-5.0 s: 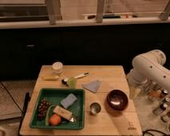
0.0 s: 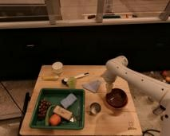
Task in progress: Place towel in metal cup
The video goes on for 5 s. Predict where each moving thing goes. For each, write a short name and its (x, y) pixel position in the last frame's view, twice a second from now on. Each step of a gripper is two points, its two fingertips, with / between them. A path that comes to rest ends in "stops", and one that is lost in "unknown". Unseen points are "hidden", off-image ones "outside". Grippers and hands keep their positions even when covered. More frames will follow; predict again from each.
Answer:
dark maroon bowl: (116, 98) (115, 98) (113, 98) (112, 97) (110, 97) (109, 97) (107, 97) (106, 96) (104, 96) (103, 96) (101, 96)
red-orange bowl: (117, 100) (117, 100) (118, 100) (118, 101) (119, 101) (119, 101) (120, 102) (120, 102) (120, 102) stops
robot's right gripper: (108, 93)/(101, 78) (105, 93)/(98, 78) (104, 93)/(97, 79) (103, 93)/(96, 79) (102, 93)/(95, 80) (102, 93)/(95, 80) (102, 94)/(95, 81) (101, 92)/(97, 83) (100, 88)/(99, 86) (100, 87)/(99, 86) (102, 85)/(101, 84)

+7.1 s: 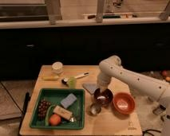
robot's right gripper: (105, 96)/(95, 82) (105, 98)/(95, 84) (101, 98)/(92, 84) (103, 94)/(92, 81) (104, 90)/(90, 79) (104, 86)/(87, 79) (102, 84)/(85, 79) (103, 84)/(86, 81) (101, 86)/(86, 83) (98, 89)/(87, 86) (94, 88)/(91, 87)

